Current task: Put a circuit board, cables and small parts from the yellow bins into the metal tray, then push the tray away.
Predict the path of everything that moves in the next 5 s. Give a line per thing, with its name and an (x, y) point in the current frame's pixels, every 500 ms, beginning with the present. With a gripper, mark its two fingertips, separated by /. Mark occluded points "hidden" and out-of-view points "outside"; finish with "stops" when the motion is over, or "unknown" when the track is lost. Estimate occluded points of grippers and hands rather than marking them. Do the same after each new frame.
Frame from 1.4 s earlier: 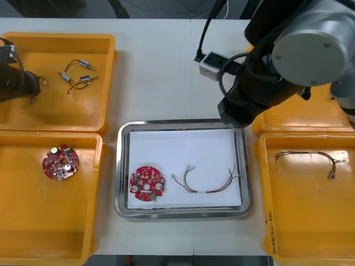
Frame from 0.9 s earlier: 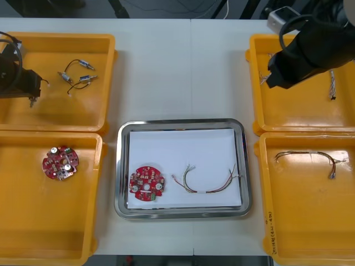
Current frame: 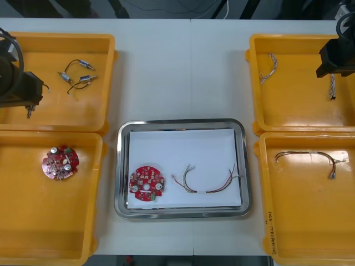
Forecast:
small silver solenoid with black wire: (33, 102) hidden hidden hidden hidden hidden hidden (140, 148) stops
robot's left gripper: (36, 103)/(30, 104) (62, 112)/(55, 112) (113, 131)/(107, 131) (136, 140)/(130, 139) (145, 146)/(140, 146) (145, 149)/(140, 149) (149, 149)/(134, 147) (152, 147)/(134, 145) (139, 134)/(120, 134) (115, 112)/(96, 114) (75, 93)/(55, 96)
robot's right gripper: (318, 76)/(340, 76) (317, 75)/(337, 76) (321, 70)/(341, 73) (330, 66)/(349, 69) (336, 75)/(354, 79) (334, 81)/(352, 85) (328, 85)/(346, 89) (322, 94)/(338, 99) (321, 95)/(332, 99) (324, 97)/(325, 97) (323, 94)/(324, 94)

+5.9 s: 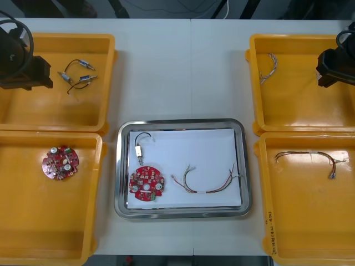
small silver solenoid with black wire: (69, 80) (69, 80) (69, 80) (69, 80) (69, 80) (68, 81) (65, 83) (60, 84) (49, 81) (42, 85) (51, 91)
twisted gray and white cable: (327, 74) hidden (314, 81) (310, 85) (304, 92) (300, 96) stops
robot's left gripper: (51, 88)/(33, 90) (56, 73)/(39, 75) (65, 69)/(49, 71) (74, 71)/(59, 73) (75, 76)/(60, 78) (75, 77)/(60, 78) (71, 78)/(67, 78) (69, 83)/(64, 83) (60, 79)/(55, 80) (44, 83)/(39, 83) (54, 85)/(49, 85)
robot's right gripper: (320, 86)/(321, 87) (309, 92)/(310, 93) (303, 94)/(304, 95) (295, 93)/(313, 98) (301, 84)/(319, 90) (303, 72)/(320, 79) (302, 78)/(318, 85) (297, 92)/(312, 99) (290, 90)/(304, 98) (287, 91)/(301, 99) (293, 96)/(294, 96)

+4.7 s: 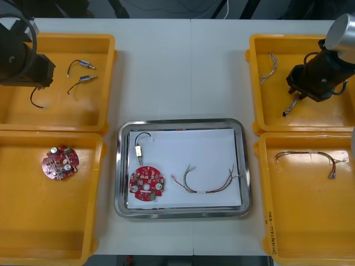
small silver solenoid with black wire: (40, 89) (58, 92) (64, 96) (71, 99) (77, 102) stops
twisted gray and white cable: (300, 96) (297, 95) (299, 85) (300, 76) (291, 75) (242, 109) (219, 135) hidden (198, 145) hidden (197, 144)
robot's left gripper: (47, 85)/(41, 85) (64, 87)/(58, 87) (82, 96)/(76, 96) stops
robot's right gripper: (290, 94)/(298, 99) (294, 95)/(294, 95) (308, 79)/(308, 79) (328, 57)/(329, 57) (288, 65)/(288, 65) (239, 106)/(240, 106) (216, 130)/(216, 130) (201, 139)/(201, 138) (197, 148)/(197, 148) (198, 157)/(198, 140) (204, 154)/(204, 136)

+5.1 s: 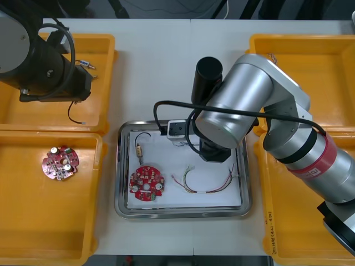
small silver solenoid with black wire: (77, 102) (77, 102) (92, 109) (112, 116) (134, 133) (147, 149) (149, 150) stops
robot's left gripper: (83, 98)/(77, 98) (83, 98)/(78, 98) (89, 98)/(83, 98) (116, 112)/(110, 114) (140, 127)/(134, 127) (153, 140)/(147, 140) (154, 145)/(149, 145) (160, 147)/(144, 147) (161, 145)/(144, 145) (148, 127)/(129, 130) (109, 107)/(88, 108)
robot's right gripper: (208, 153)/(209, 134) (214, 116)/(226, 101) (272, 83)/(292, 78) (328, 114)/(350, 113) (343, 137)/outside (341, 149)/outside (341, 149)/outside (340, 149)/outside (340, 149)/outside (340, 149)/outside (331, 145)/(352, 145)

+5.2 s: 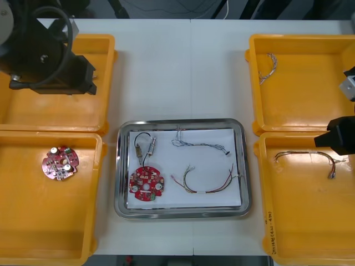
metal tray lined with white paper: (183, 168) (183, 168) (183, 168) (183, 168) (183, 168) (183, 168) (183, 168) (183, 168) (183, 168) (182, 167) (182, 161)
multicolored wire harness: (205, 182) (205, 182) (205, 182) (205, 182) (205, 182) hidden hidden (205, 182) (205, 182) (204, 181) (204, 175)
robot's left gripper: (95, 93)/(74, 94) (55, 93)/(34, 95) (33, 108)/(12, 111) (20, 124)/outside (17, 129)/outside stops
robot's right gripper: (316, 143)/(335, 142) (269, 145)/(285, 134) (226, 167)/(237, 149) (197, 188)/(202, 167) (197, 200)/(196, 179) (187, 208)/(184, 187) (188, 220)/(185, 200) (187, 221)/(184, 201) (187, 222)/(185, 203) (183, 216)/(182, 210) (180, 215)/(179, 209)

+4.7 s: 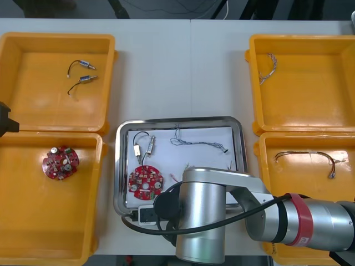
small silver solenoid with black wire: (138, 147) (139, 138) (140, 130) (141, 121) (144, 105) (146, 90) (146, 76) (147, 64) (148, 52) (149, 45) (149, 45)
small silver solenoid with black wire: (149, 150) (149, 141) (150, 132) (151, 124) (154, 107) (155, 92) (156, 78) (157, 66) (158, 55) (158, 48) (158, 48)
twisted gray and white cable: (195, 142) (195, 134) (196, 125) (196, 116) (197, 101) (198, 86) (198, 73) (199, 63) (199, 53) (199, 46) (199, 46)
metal tray lined with white paper: (181, 167) (182, 157) (182, 148) (183, 139) (184, 122) (185, 105) (185, 91) (184, 79) (184, 67) (184, 60) (184, 59)
round red circuit board: (146, 182) (147, 173) (147, 164) (148, 155) (151, 137) (152, 120) (152, 105) (153, 92) (153, 80) (153, 72) (154, 72)
multicolored wire harness: (204, 181) (204, 171) (204, 162) (204, 152) (205, 135) (205, 119) (205, 104) (204, 92) (204, 80) (204, 73) (204, 73)
robot's right gripper: (182, 216)/(181, 210) (177, 213)/(177, 207) (182, 200)/(182, 194) (184, 183)/(183, 178) (185, 165)/(185, 160) (185, 146)/(185, 142) (183, 127)/(183, 123) (181, 109)/(181, 105) (180, 97)/(180, 93) (180, 97)/(181, 88) (182, 102)/(184, 85)

